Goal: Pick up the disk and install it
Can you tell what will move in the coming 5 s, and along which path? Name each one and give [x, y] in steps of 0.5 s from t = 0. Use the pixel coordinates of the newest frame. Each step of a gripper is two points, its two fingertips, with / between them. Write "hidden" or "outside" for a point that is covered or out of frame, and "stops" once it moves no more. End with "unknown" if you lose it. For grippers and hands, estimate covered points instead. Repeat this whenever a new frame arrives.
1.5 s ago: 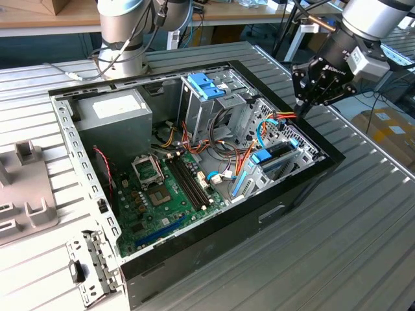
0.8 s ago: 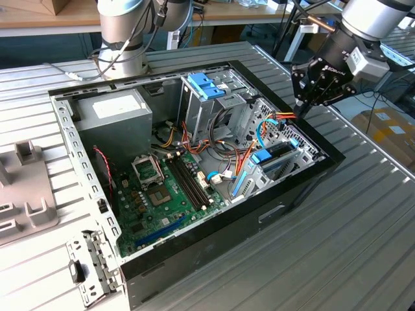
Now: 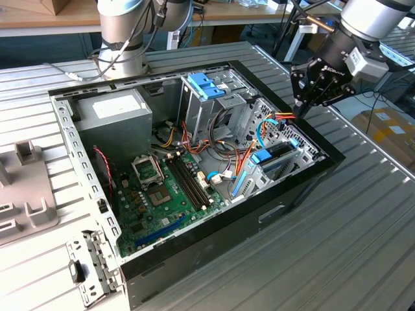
gripper: [297, 113]/[300, 113] [297, 113]/[300, 114] [296, 113]/[299, 114] [295, 113]/[299, 114] [295, 114]/[298, 114] [294, 114]/[297, 115] [293, 114]/[296, 115] [292, 115]/[296, 115] [291, 115]/[295, 116] stops

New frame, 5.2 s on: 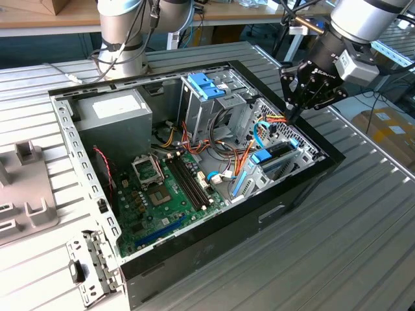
multicolored drive cable bundle: [259, 130] [260, 131] [260, 132] [260, 133] [261, 135] [261, 136] [262, 137] [263, 139] [264, 140] stops
gripper: [289, 116]/[292, 117] [288, 117]/[291, 118] [287, 117]/[291, 118] [286, 118]/[290, 119] [291, 126]/[294, 127] [293, 128]/[296, 129] [295, 131]/[298, 132] [297, 134]/[300, 134] [298, 136]/[302, 137] [300, 138]/[303, 139] [301, 140]/[305, 141]

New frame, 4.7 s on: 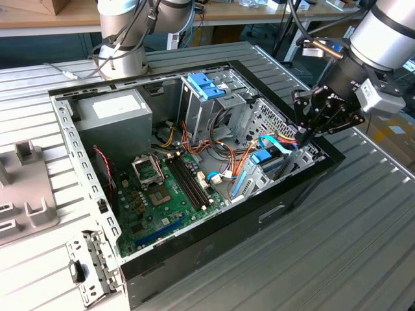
multicolored drive cable bundle: [266, 141] [267, 142] [267, 143] [267, 143] [266, 143] [264, 142] [262, 141] [261, 141] [259, 140] stops
gripper: [300, 139]/[304, 139] [301, 141]/[305, 141] [302, 142]/[305, 143] [302, 143]/[306, 144] [301, 144]/[304, 145] [296, 140]/[300, 141] [293, 138]/[297, 139] [289, 137]/[292, 138] [286, 137]/[290, 137] stops

